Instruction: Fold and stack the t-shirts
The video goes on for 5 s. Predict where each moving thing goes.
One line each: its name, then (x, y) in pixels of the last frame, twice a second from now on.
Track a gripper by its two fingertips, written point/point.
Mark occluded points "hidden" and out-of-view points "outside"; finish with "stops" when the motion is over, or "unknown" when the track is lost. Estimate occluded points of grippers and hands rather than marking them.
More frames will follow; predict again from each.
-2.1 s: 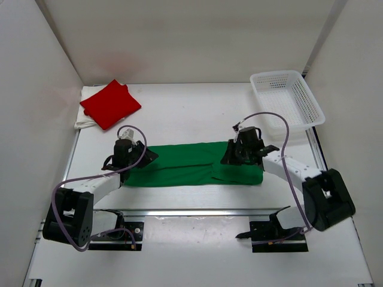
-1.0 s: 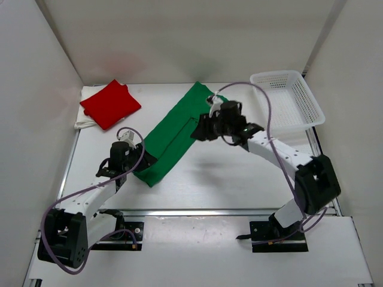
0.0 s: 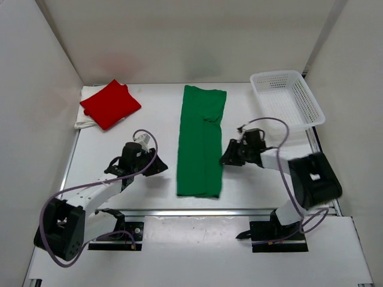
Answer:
green t-shirt: (201, 141) (205, 143) (208, 144) (206, 143) (204, 137) (204, 129) (204, 128) (204, 128) (204, 130) stops
robot's left gripper: (161, 168)/(167, 166) (175, 186)/(185, 186) (192, 192)/(198, 192) (186, 198)/(186, 198) (183, 161)/(183, 161) (185, 134)/(185, 133) (180, 130)/(186, 128) (186, 158)/(190, 156) (184, 163)/(189, 161) (176, 167)/(183, 165) (178, 167)/(184, 165)
robot's right gripper: (218, 161)/(222, 162) (233, 186)/(239, 187) (232, 192)/(236, 193) (227, 203)/(227, 203) (223, 162)/(223, 162) (224, 134)/(224, 134) (222, 127)/(227, 129) (202, 143)/(202, 143) (205, 117)/(205, 117) (220, 153)/(220, 153) (222, 160)/(227, 161)

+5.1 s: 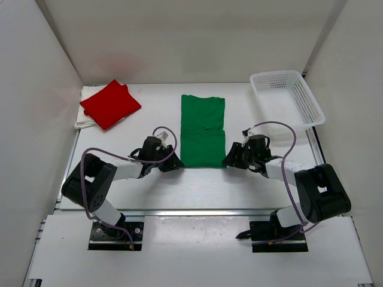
green t-shirt: (203, 132) (202, 136) (199, 152) (200, 141) (200, 134) (199, 128) (198, 129) (195, 130) (196, 129) (201, 112) (141, 89)
robot's left gripper: (179, 167)/(184, 165) (180, 166)/(180, 166) (171, 184)/(171, 184) (175, 136)/(175, 136) (177, 116)/(177, 116) (161, 115)/(164, 112) (188, 142)/(190, 140) (174, 137)/(181, 132) (174, 134)/(181, 130) (190, 99)/(191, 98) (88, 113)/(93, 97)
robot's right gripper: (222, 162)/(228, 163) (223, 167)/(223, 167) (221, 189)/(221, 189) (225, 140)/(225, 140) (222, 116)/(222, 116) (217, 102)/(220, 103) (216, 139)/(216, 139) (214, 135)/(220, 136) (208, 149)/(215, 150) (211, 152)/(219, 153) (209, 156)/(216, 157)

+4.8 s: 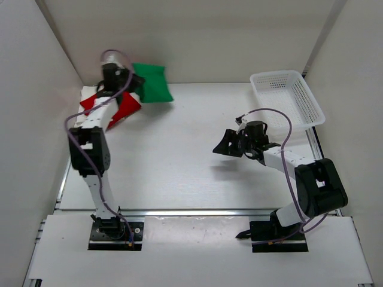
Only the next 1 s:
green t-shirt: (152, 83) (126, 96) (100, 110)
robot's left gripper: (142, 80)/(143, 79) (96, 133)/(99, 116) (137, 135)/(148, 123)
robot's right gripper: (213, 151)/(221, 152) (203, 164)/(210, 164) (207, 169)/(218, 169)

